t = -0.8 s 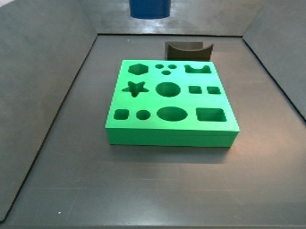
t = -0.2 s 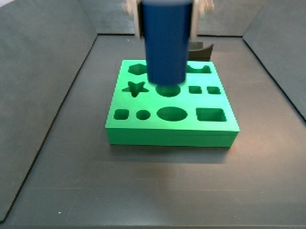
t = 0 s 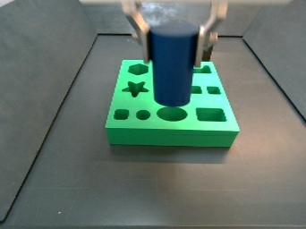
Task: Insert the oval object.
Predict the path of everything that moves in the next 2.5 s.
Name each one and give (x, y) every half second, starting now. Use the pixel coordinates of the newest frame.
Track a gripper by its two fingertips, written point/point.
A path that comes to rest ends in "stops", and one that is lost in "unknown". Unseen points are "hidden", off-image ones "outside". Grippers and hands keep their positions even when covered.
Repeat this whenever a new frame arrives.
blue oval peg: (174, 64) (172, 84) (181, 88) (179, 90) (177, 92) (175, 93)
robot gripper: (148, 62)/(197, 66) (152, 85)/(191, 87) (162, 89)/(200, 92) (160, 90)/(198, 93) (159, 92)/(196, 94) (157, 93)/(195, 95)

